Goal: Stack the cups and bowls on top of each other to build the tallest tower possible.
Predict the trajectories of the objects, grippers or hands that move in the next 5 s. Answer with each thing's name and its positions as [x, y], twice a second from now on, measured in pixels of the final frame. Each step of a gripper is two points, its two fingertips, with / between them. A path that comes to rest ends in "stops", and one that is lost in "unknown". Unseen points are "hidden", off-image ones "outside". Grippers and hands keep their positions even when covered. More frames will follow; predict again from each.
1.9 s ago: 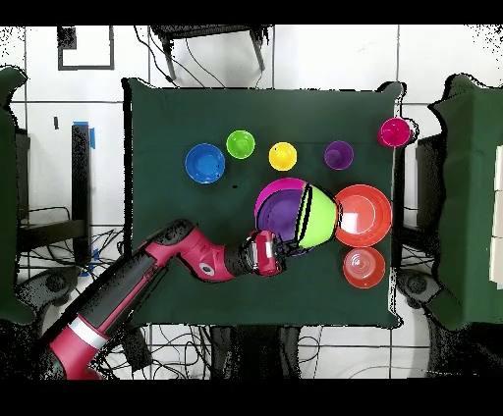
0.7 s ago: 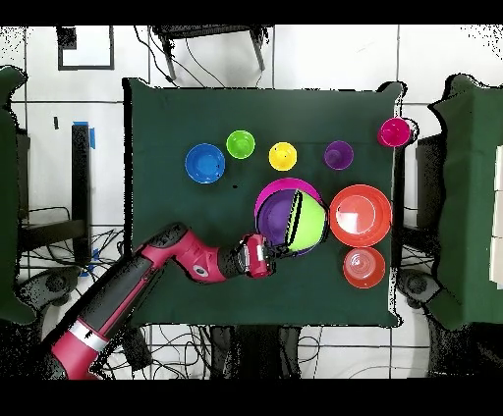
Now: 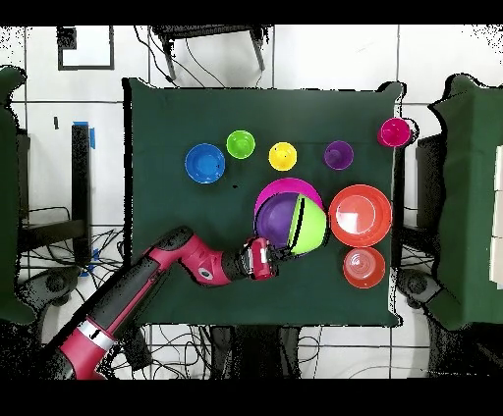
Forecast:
lime green bowl: [307, 224] [307, 226] [307, 226] [299, 230] [299, 245] stops
purple bowl: [288, 225] [287, 227] [287, 227] [288, 228] [293, 237] stops
robot gripper: [289, 250]/[290, 256] [290, 253]/[291, 258] [290, 253]/[291, 258] [293, 244]/[302, 268] [292, 250]/[298, 274] [291, 250]/[298, 275] [287, 249]/[294, 274] [281, 242]/[291, 266] [281, 235]/[292, 258] [284, 223]/[296, 244] [276, 213]/[292, 230]

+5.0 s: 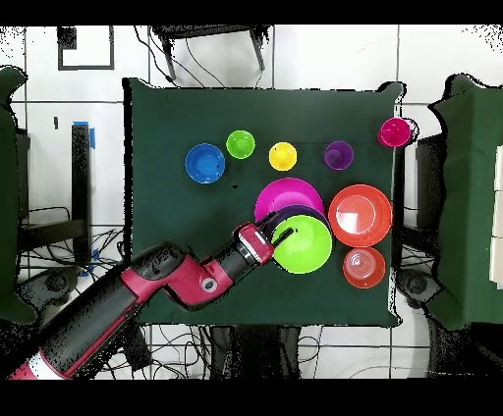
robot gripper: [276, 213]/[292, 230] [271, 205]/[288, 221] [275, 209]/[292, 224] [276, 207]/[293, 224] [271, 202]/[289, 218] [270, 203]/[288, 217] [275, 208]/[292, 222] [279, 208]/[295, 223] [278, 208]/[294, 222] [274, 209]/[290, 223] [273, 211]/[290, 224]

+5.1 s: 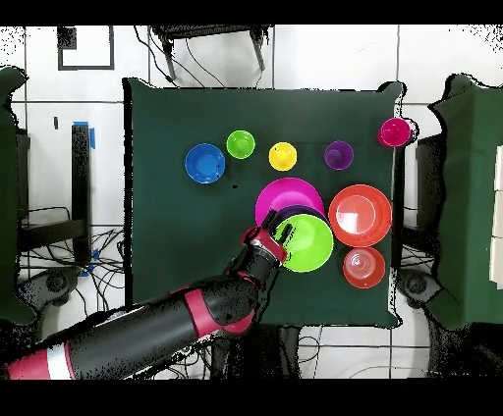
lime green bowl: [303, 243] [303, 243] [303, 243] [303, 243] [300, 239] [300, 239] [299, 237] [299, 229] [299, 223] stops
purple bowl: [298, 238] [298, 238] [298, 238] [298, 238] [299, 237] [299, 237] [299, 235] [299, 231] [299, 228] stops
robot gripper: [273, 211]/[290, 224] [272, 209]/[288, 223] [273, 210]/[289, 224] [274, 210]/[288, 223] [279, 213]/[285, 218] [282, 212]/[288, 216] [289, 206]/[294, 211] [289, 198]/[295, 202] [286, 191]/[293, 195] [287, 189]/[293, 193] [285, 187]/[292, 190]

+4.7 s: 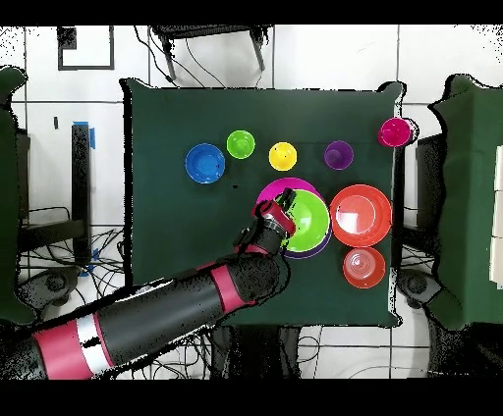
lime green bowl: [299, 221] [299, 221] [299, 221] [299, 221] [299, 221] [299, 221] [299, 221] [299, 221] [299, 221] [297, 229] [296, 232]
robot gripper: [287, 189]/[293, 193] [284, 185]/[291, 189] [283, 182]/[289, 186] [280, 182]/[287, 185] [279, 181]/[285, 185] [275, 182]/[281, 186] [273, 190]/[279, 193] [276, 198]/[282, 201] [279, 205]/[285, 208] [281, 207]/[287, 210] [285, 209]/[291, 212]

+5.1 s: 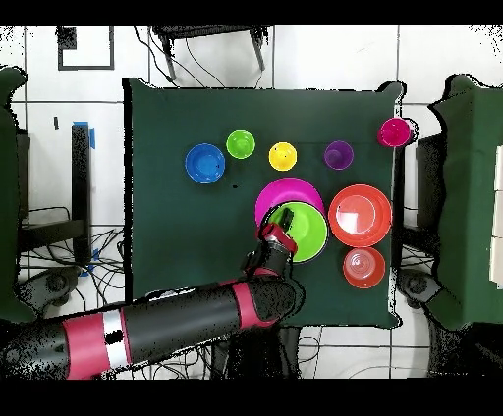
robot gripper: [286, 209]/[292, 212] [286, 206]/[292, 209] [283, 195]/[289, 198] [278, 180]/[285, 183] [278, 178]/[284, 181] [281, 191]/[288, 195] [279, 200]/[286, 203] [276, 205]/[283, 207] [271, 209]/[277, 211] [272, 210]/[277, 213] [274, 214]/[279, 216]

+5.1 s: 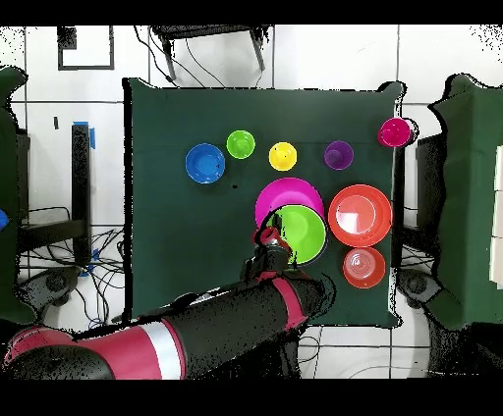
robot gripper: [274, 215]/[280, 217] [273, 217]/[278, 218] [285, 210]/[290, 211] [296, 191]/[301, 192] [295, 175]/[301, 175] [289, 171]/[295, 172] [287, 167]/[293, 168] [293, 158]/[299, 159] [290, 161]/[296, 161] [283, 166]/[289, 167] [279, 171]/[285, 172]

